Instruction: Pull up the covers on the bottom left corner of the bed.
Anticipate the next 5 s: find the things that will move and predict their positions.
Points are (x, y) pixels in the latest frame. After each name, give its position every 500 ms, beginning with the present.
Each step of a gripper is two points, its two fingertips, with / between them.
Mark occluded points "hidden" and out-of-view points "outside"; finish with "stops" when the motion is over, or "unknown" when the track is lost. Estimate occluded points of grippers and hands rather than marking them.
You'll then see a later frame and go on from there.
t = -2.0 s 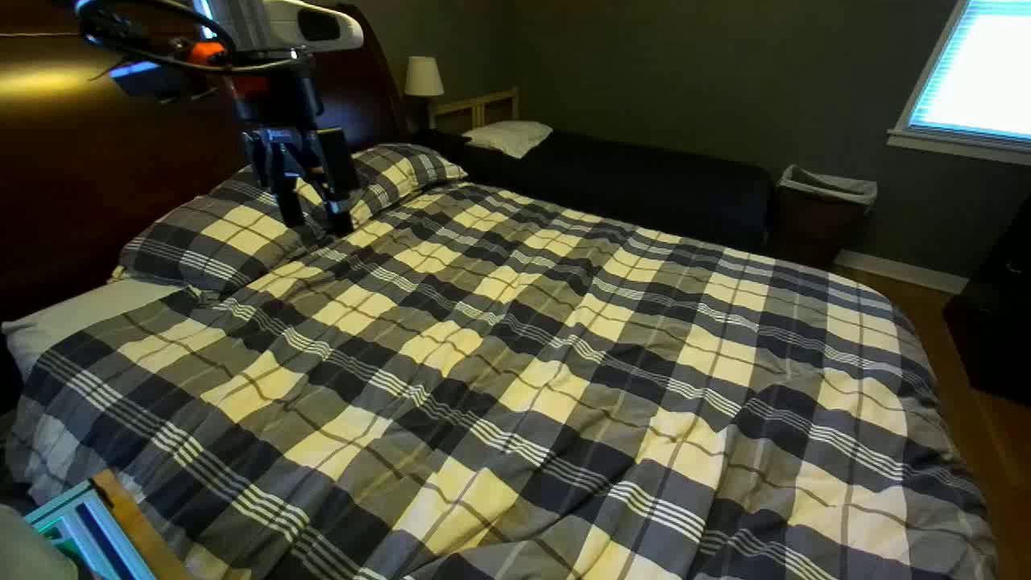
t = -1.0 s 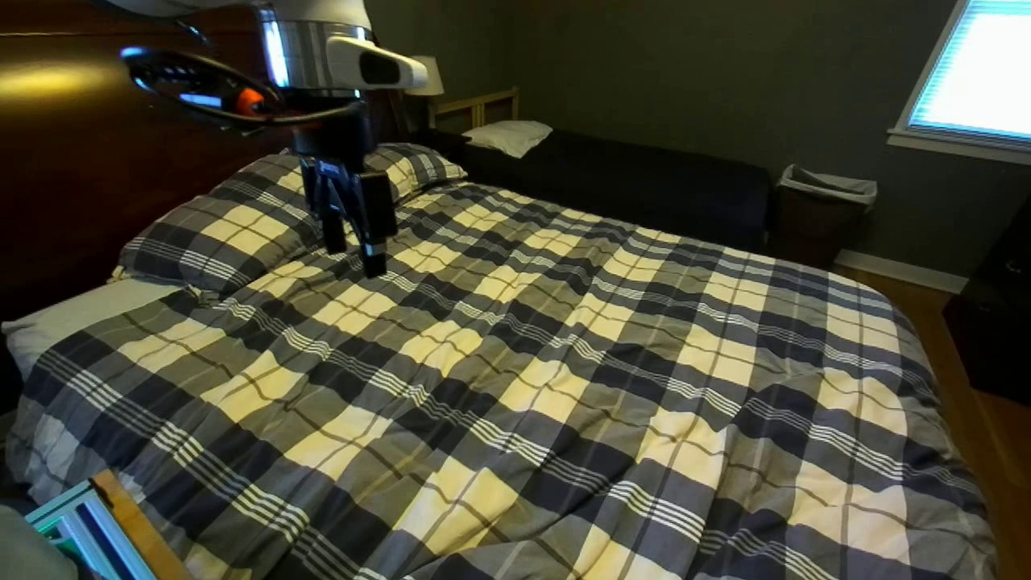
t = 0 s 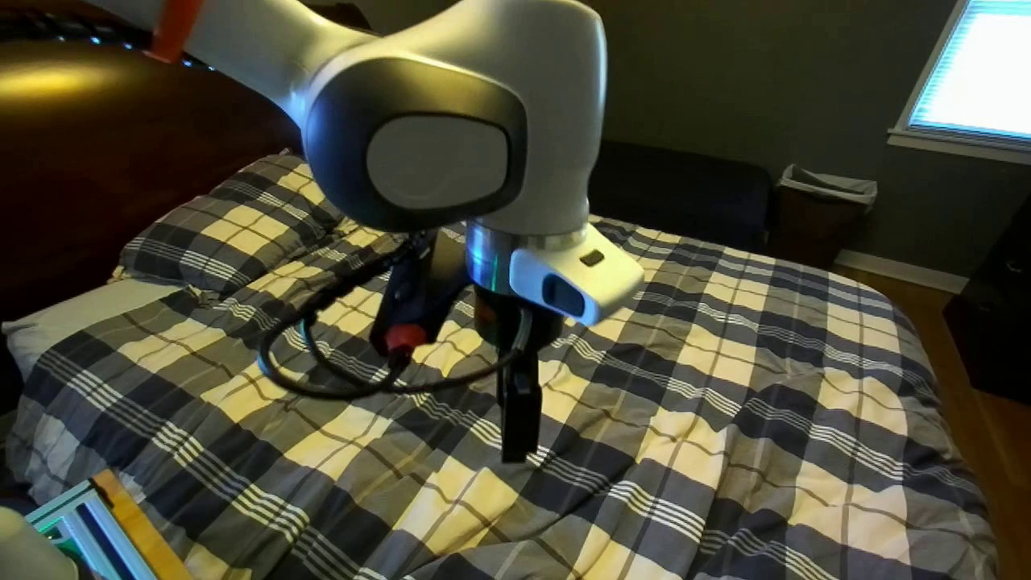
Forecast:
gripper: (516, 460)/(510, 390) (523, 556)/(531, 466) (540, 571)/(555, 479) outside/(643, 556) outside outside outside outside outside outside outside

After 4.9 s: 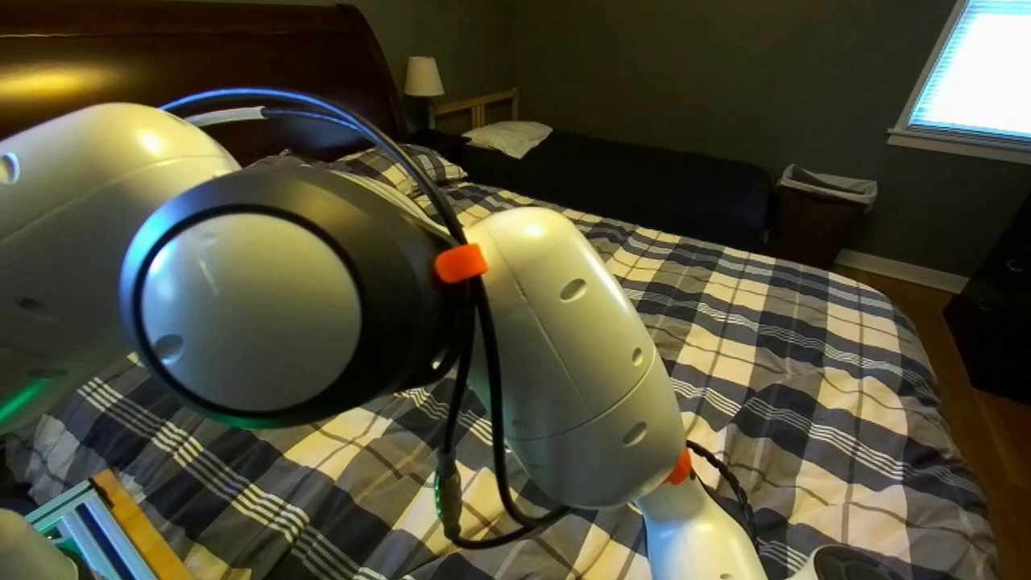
gripper: outside outside outside outside (693, 473)/(693, 473) (641, 398)/(641, 397) (599, 365)/(599, 364) (560, 344)/(560, 344) (551, 342)/(539, 329) (593, 363)/(553, 327) (643, 403)/(584, 366)

